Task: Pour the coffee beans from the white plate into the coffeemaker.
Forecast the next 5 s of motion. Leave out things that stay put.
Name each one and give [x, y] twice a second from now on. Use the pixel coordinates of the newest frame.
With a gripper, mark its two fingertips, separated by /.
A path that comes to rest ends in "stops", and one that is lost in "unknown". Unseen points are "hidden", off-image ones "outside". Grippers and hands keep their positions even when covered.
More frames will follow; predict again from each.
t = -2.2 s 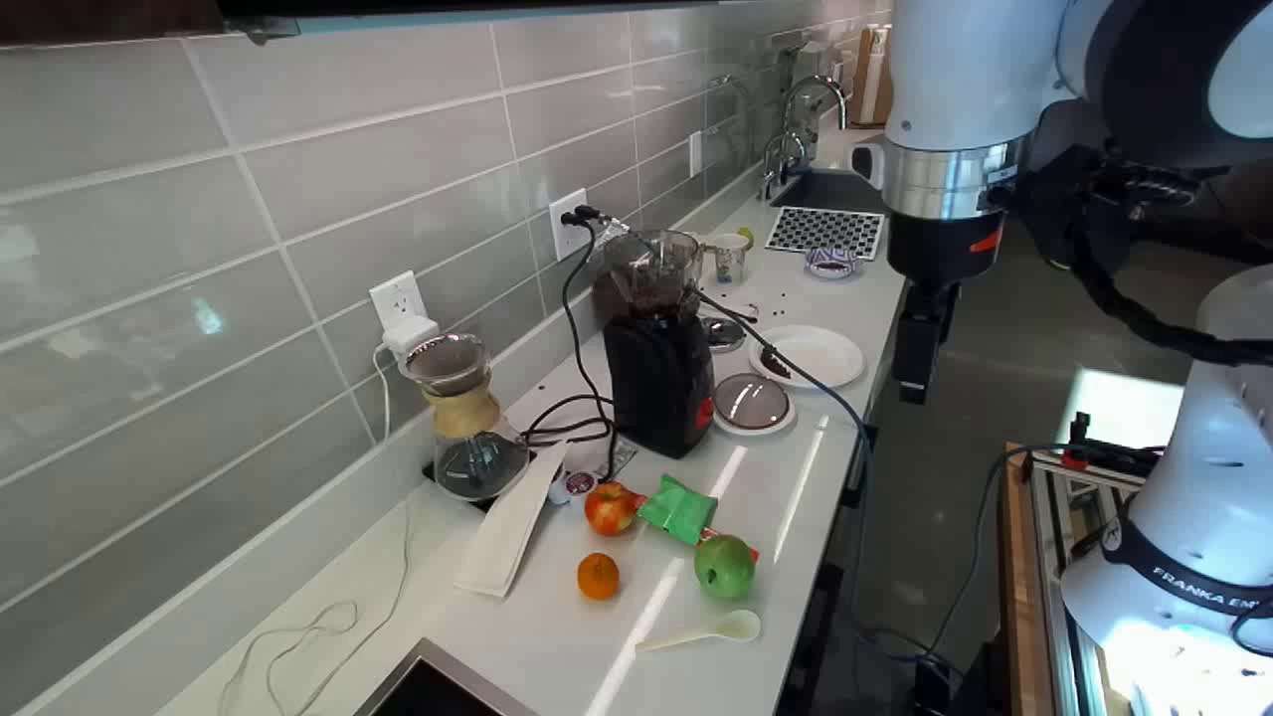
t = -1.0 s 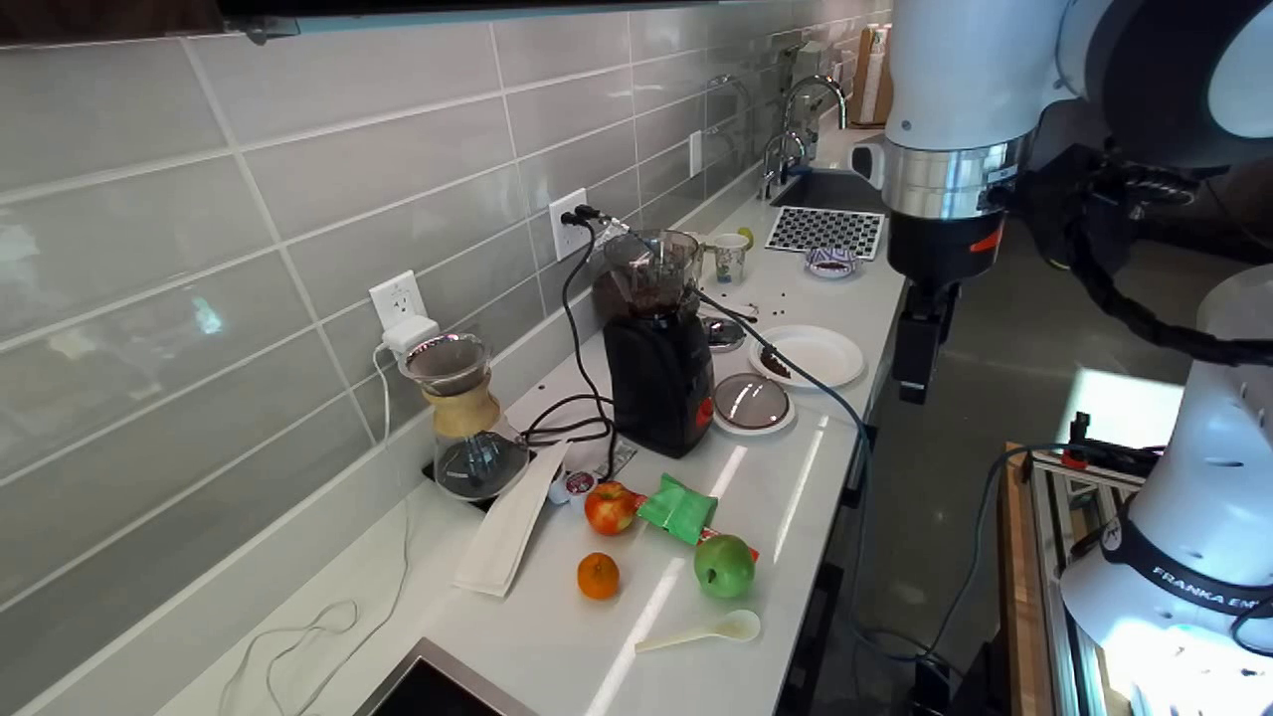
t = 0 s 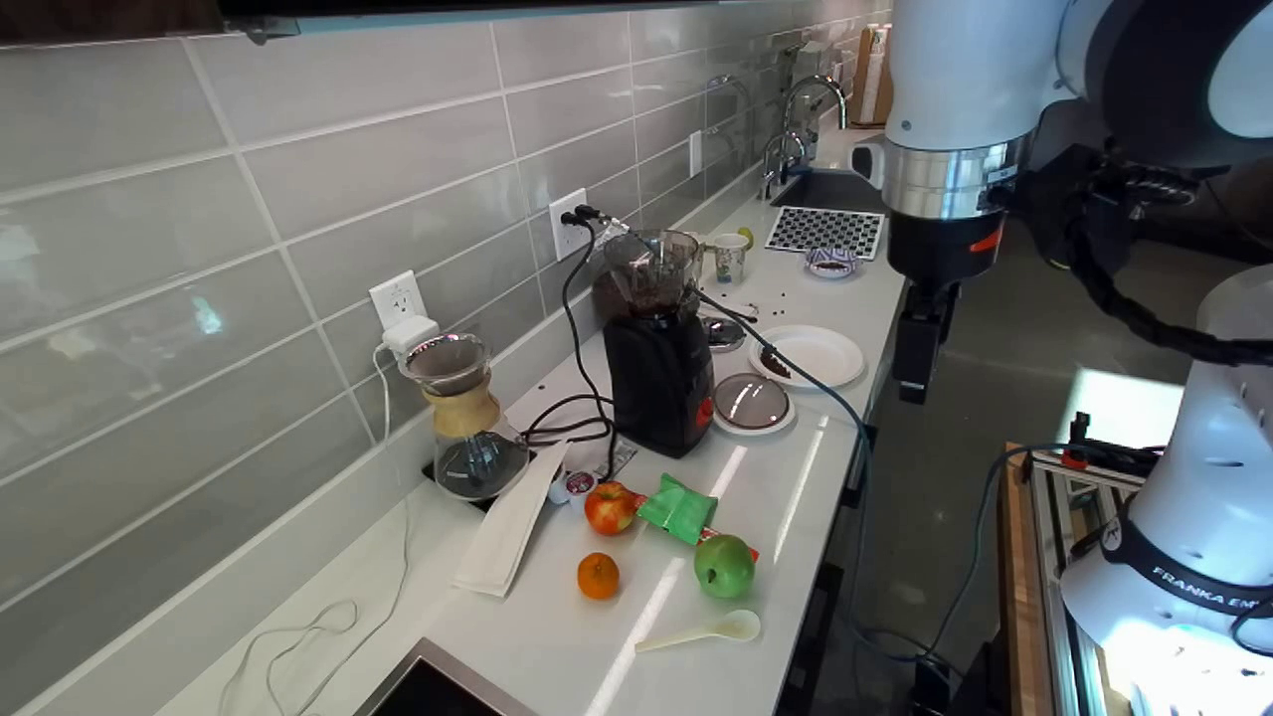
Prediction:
gripper: [931, 339]/[911, 398] [928, 325]/[895, 377] [919, 286]/[871, 311] [927, 246]/[886, 257] [924, 246]/[883, 258] [924, 246]/[883, 258] [924, 246]/[883, 257] [961, 213]/[913, 206] [927, 212]/[885, 199] [889, 255]/[852, 252] [898, 275]/[860, 274]

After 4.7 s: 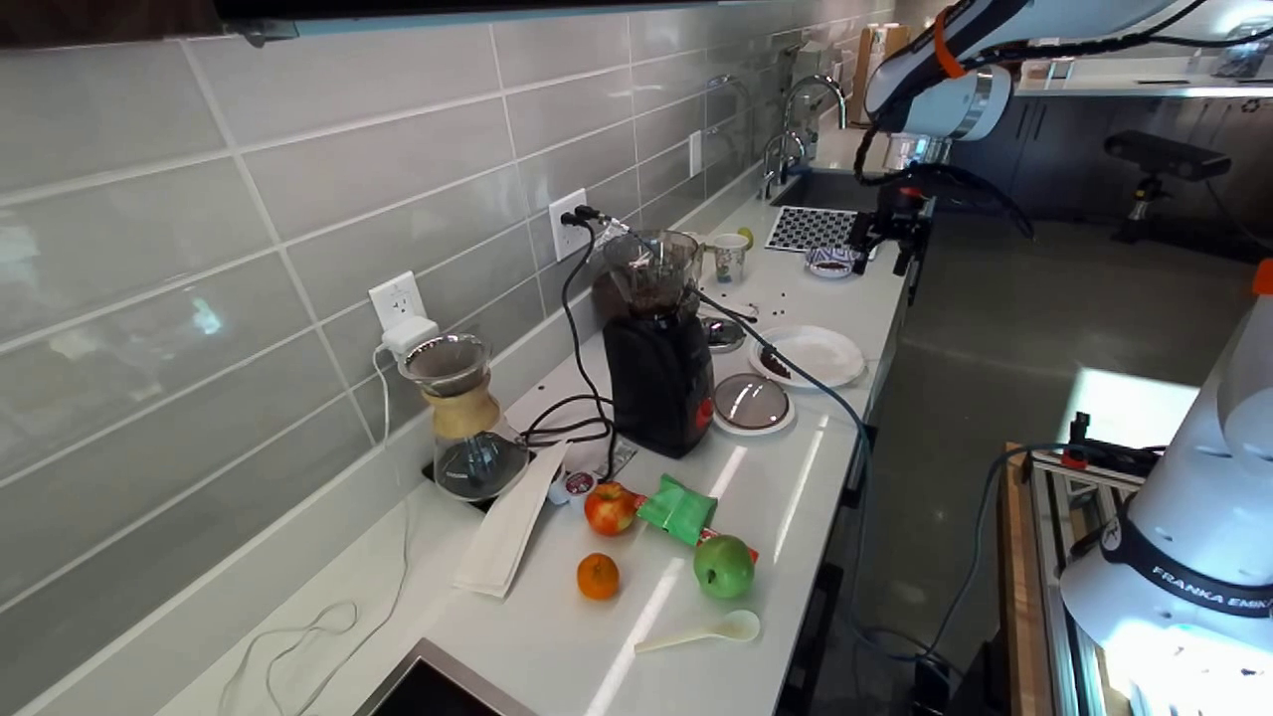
gripper: [896, 274]/[859, 272] [897, 275]/[860, 274] [897, 286]/[868, 291] [892, 296]/[872, 303] [865, 298]/[846, 303] [851, 309]/[831, 314] [848, 324]/[829, 326] [841, 330]/[823, 329] [834, 336]/[817, 335] stops

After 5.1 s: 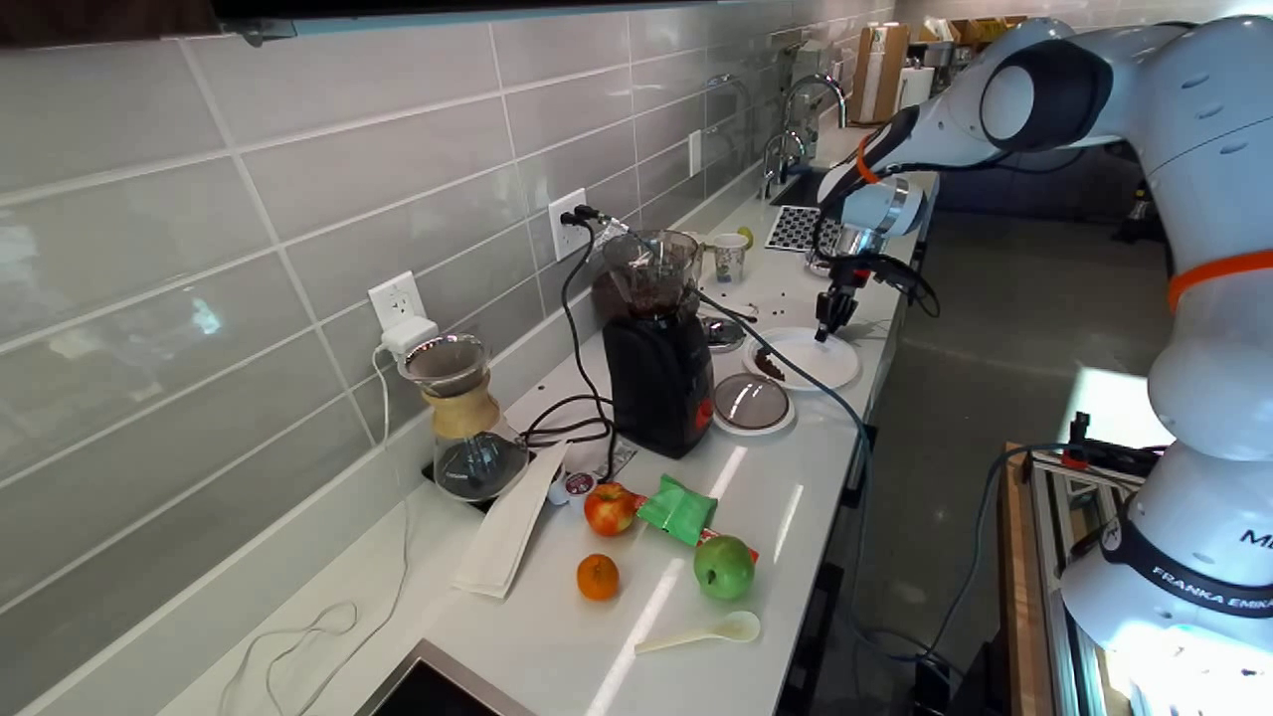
white plate: [800, 358] [798, 358] [800, 358] [816, 358] [820, 355] [821, 350] [821, 347] [824, 341] [838, 328] [853, 315] [849, 299]
brown coffee beans: [768, 364] [766, 364] [768, 364] [782, 364] [786, 362] [786, 358] [786, 355] [788, 349] [802, 334] [815, 319] [812, 303]
gripper: [825, 341]/[820, 341] [820, 340]/[819, 340] [822, 340]/[821, 340] [839, 339]/[838, 339] [844, 336]/[843, 335] [845, 327]/[843, 326] [847, 322]/[846, 321] [846, 319]/[845, 318] [865, 306]/[865, 305] [880, 293]/[879, 292] [870, 280]/[870, 279]

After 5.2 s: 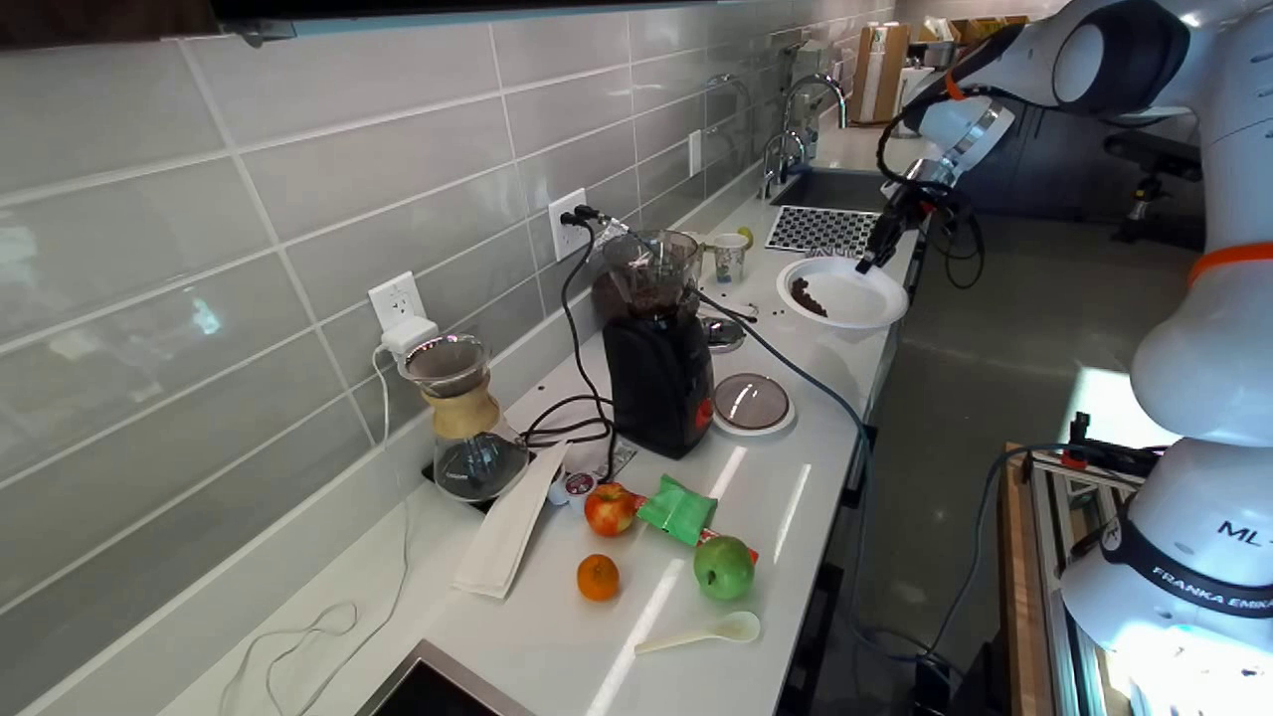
white plate: [841, 292] [816, 277] [799, 255] [793, 244] [791, 236] [782, 222] [765, 207] [747, 199] [730, 191] [709, 188] [686, 190]
brown coffee beans: [806, 296] [780, 281] [762, 261] [756, 249] [754, 240] [744, 227] [736, 217] [742, 217] [748, 217] [720, 213] [693, 214]
gripper: [861, 274]/[861, 272] [835, 258]/[835, 257] [817, 239]/[817, 237] [811, 221]/[811, 219] [813, 221]/[813, 219] [802, 200]/[803, 198] [781, 183]/[782, 182] [762, 176]/[763, 174] [759, 182]/[759, 180] [745, 177]/[744, 175] [720, 181]/[719, 178]

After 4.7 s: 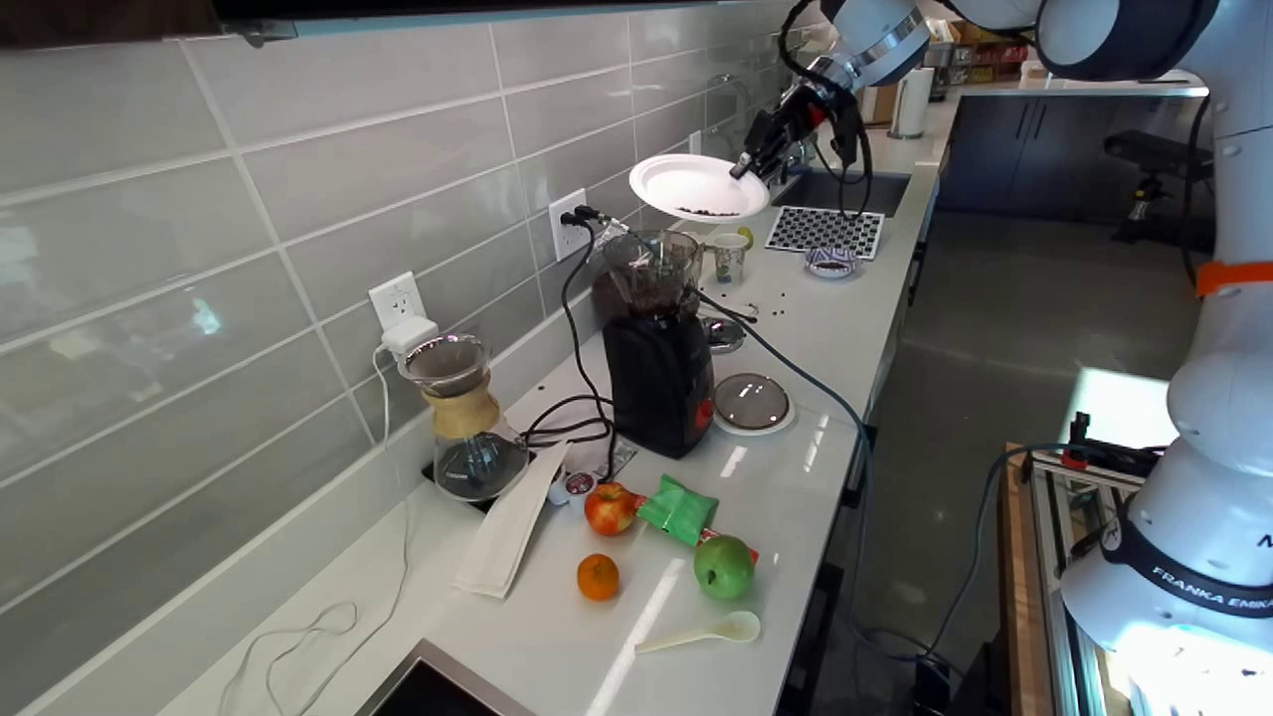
white plate: [700, 189] [680, 191] [665, 193] [650, 195] [643, 195] [646, 190] [643, 191] [638, 191] [632, 188] stops
brown coffee beans: [708, 213] [686, 215] [668, 218] [650, 221] [644, 224] [648, 221] [645, 228] [640, 230] [633, 230] stops
gripper: [734, 179]/[733, 177] [717, 181]/[716, 179] [711, 178]/[710, 175] [690, 184]/[688, 181] [685, 179]/[683, 177] [689, 169]/[688, 167] [686, 174]/[685, 172] [682, 174]/[681, 173] [679, 163]/[678, 162] stops

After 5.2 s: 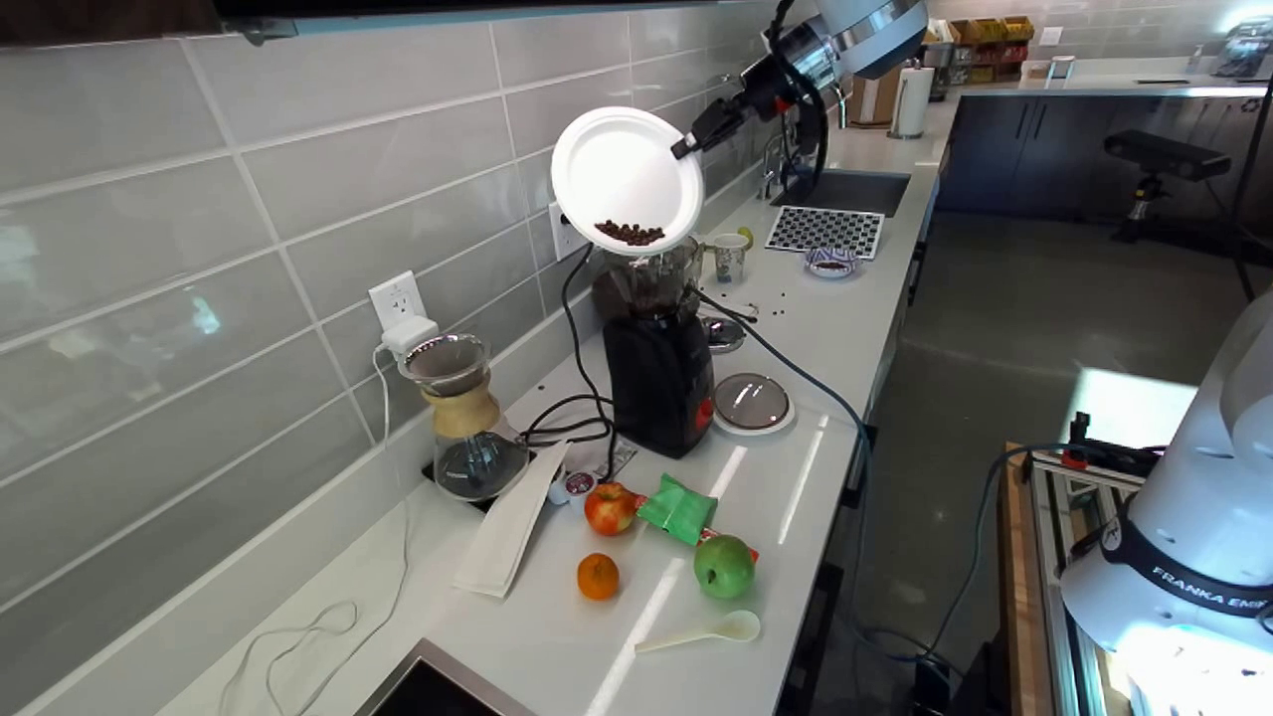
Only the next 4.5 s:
white plate: [627, 181] [629, 179] [629, 175] [628, 171] [627, 168] [625, 165] [621, 163] [619, 161] [620, 141] [621, 127]
brown coffee beans: [631, 235] [635, 235] [636, 237] [639, 235] [641, 234] [641, 233] [639, 233] [648, 287] stops
gripper: [674, 155]/[673, 154] [676, 151]/[676, 151] [676, 147]/[675, 147] [673, 143]/[673, 144] [672, 138]/[672, 139] [670, 132]/[670, 133] [667, 130]/[667, 131] [664, 125]/[664, 126] [665, 113]/[665, 114] [676, 108]/[675, 108]

